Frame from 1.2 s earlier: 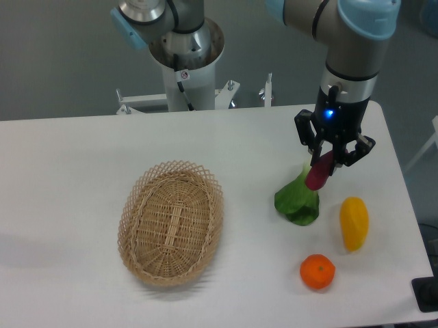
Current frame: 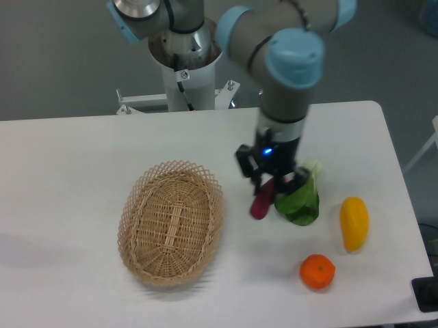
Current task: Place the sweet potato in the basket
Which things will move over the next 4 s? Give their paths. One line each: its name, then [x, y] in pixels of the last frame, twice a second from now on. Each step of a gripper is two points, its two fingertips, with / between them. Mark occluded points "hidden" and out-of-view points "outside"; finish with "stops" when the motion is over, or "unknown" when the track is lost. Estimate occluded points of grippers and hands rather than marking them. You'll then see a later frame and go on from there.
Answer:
purple sweet potato: [264, 200] [209, 219] [182, 227] [176, 221] [173, 221] [171, 221] stops
gripper: [274, 198]/[262, 193] [212, 216]/[200, 212] [184, 230]/[175, 226] [176, 222]/[168, 216] [175, 222]/[160, 213] [195, 225]/[162, 209] [268, 206]/[229, 195] [324, 162]/[286, 143] [342, 144]/[307, 122]

